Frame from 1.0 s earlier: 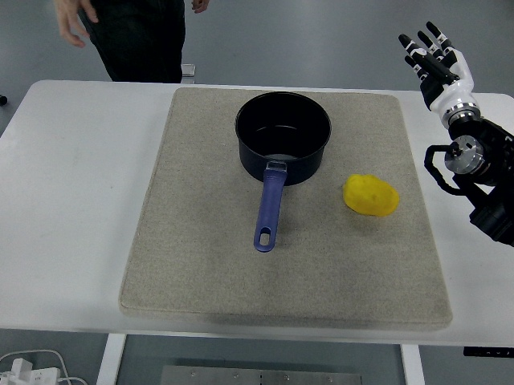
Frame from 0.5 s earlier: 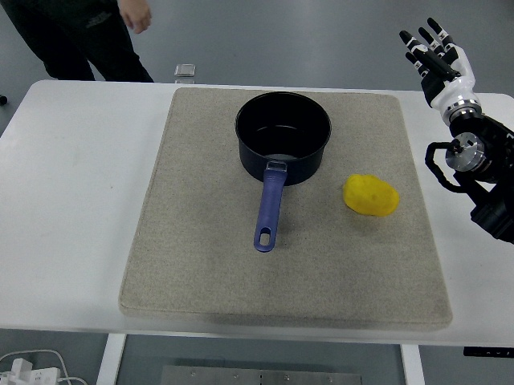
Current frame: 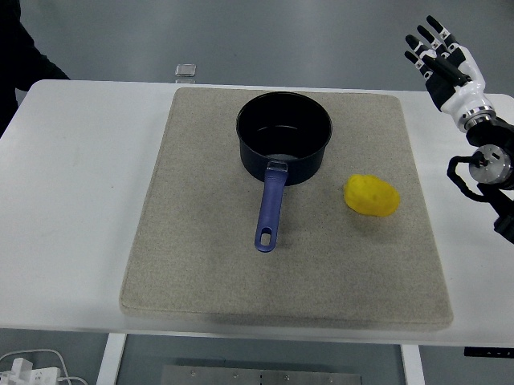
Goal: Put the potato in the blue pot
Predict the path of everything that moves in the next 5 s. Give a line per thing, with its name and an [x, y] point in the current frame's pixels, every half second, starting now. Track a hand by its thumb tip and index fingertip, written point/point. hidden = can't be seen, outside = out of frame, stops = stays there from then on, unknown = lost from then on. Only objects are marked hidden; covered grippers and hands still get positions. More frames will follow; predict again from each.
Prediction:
yellow potato: [370, 195] [370, 195] [370, 195] [370, 195] [370, 195] [370, 195] [370, 195] [373, 182] [364, 124] [325, 85] [282, 92]
black and white robot hand: [423, 58]/[407, 37] [387, 110]/[390, 56] [353, 185]/[347, 128] [359, 210]/[347, 153] [362, 217]/[352, 162] [359, 221]/[349, 171] [360, 212]/[349, 173] [360, 191]/[352, 161] [351, 133]/[343, 103] [310, 93]/[303, 65] [267, 100]/[259, 73]

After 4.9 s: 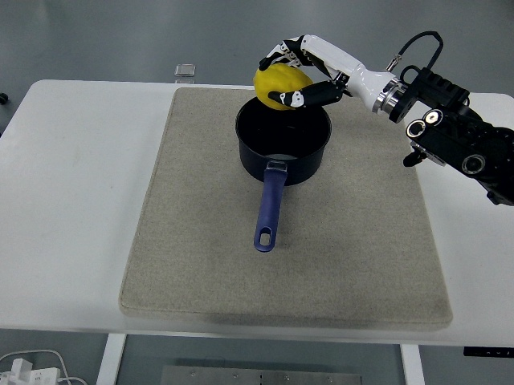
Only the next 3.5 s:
yellow potato: [284, 87] [276, 112] [272, 118] [275, 120] [265, 141] [286, 142] [295, 142] [295, 142]
black and white robot hand: [269, 95]/[260, 67] [261, 119]/[254, 93] [258, 125]/[251, 100] [260, 127]/[252, 103] [269, 116]/[263, 81] [292, 76]/[303, 29] [367, 50]/[366, 16] [412, 46]/[397, 24]

